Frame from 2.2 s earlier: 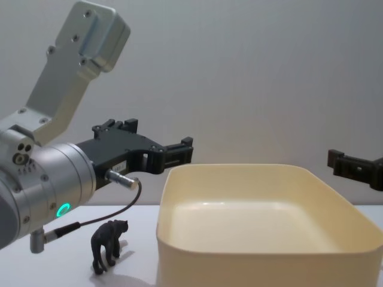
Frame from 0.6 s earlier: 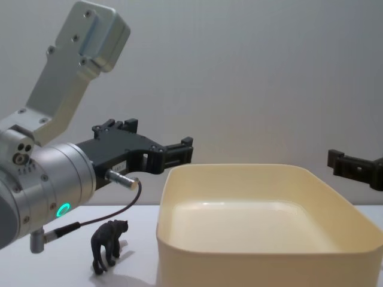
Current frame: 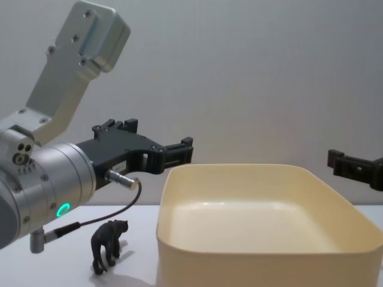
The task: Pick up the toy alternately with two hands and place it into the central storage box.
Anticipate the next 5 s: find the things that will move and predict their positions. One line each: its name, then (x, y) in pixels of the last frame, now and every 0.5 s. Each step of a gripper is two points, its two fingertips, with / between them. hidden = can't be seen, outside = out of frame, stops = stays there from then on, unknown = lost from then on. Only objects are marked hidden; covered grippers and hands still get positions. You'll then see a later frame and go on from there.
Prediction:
robot's right gripper: (329, 156)/(382, 147) (329, 156)/(382, 147) (332, 154)/outside (375, 154)/outside outside outside (382, 231)/outside outside outside outside (355, 142)/(371, 140)

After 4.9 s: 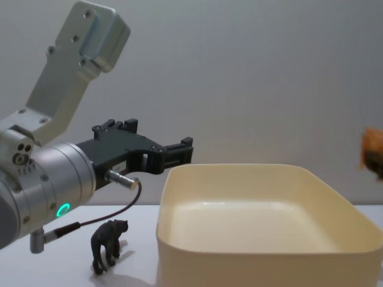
orange striped toy tiger: (381, 153) (326, 125) (240, 232) (231, 232) stops
robot's right gripper: (365, 155)/(382, 153) (308, 123)/(323, 122) (257, 151)/(281, 148) (256, 153)/(298, 147) (330, 134)/(376, 130) outside outside outside outside outside outside

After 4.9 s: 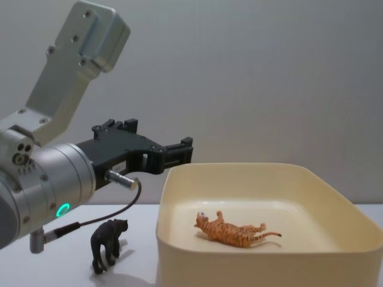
yellow toy sheep: hidden hidden hidden (353, 134) (294, 166) (265, 223) stops
robot's left gripper: (131, 129)/(182, 147) (131, 129)/(182, 147) (131, 129)/(182, 147) (131, 129)/(182, 147) (131, 129)/(182, 147) (131, 129)/(182, 147) (131, 129)/(182, 147) (127, 131)/(179, 150) (89, 151)/(143, 168) (86, 174)/(137, 188) (89, 200)/(136, 211)
robot's right gripper: outside outside outside (339, 127)/(354, 126) (287, 135)/(305, 133) (261, 142)/(297, 137) (290, 121)/(333, 118) (313, 109)/(357, 107) (321, 105)/(365, 103) (323, 104)/(367, 102) (324, 103)/(368, 102)

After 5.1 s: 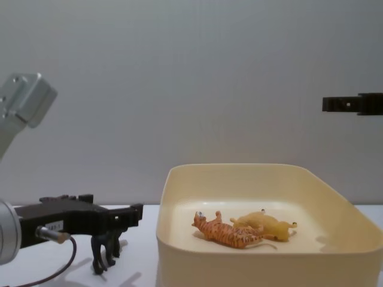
black toy panther: (108, 243) (108, 243) (108, 243) (108, 235) (109, 215) (110, 194) (118, 168) (146, 141) (189, 156) (213, 214) (207, 246)
robot's left gripper: (88, 203)/(135, 214) (89, 215)/(134, 224) (90, 226)/(135, 232) (96, 236)/(131, 238) (104, 238)/(123, 240) (103, 214)/(118, 215) (107, 164)/(121, 166) (138, 141)/(152, 142) (186, 130)/(198, 131) (216, 125)/(240, 125) (221, 122)/(258, 123)

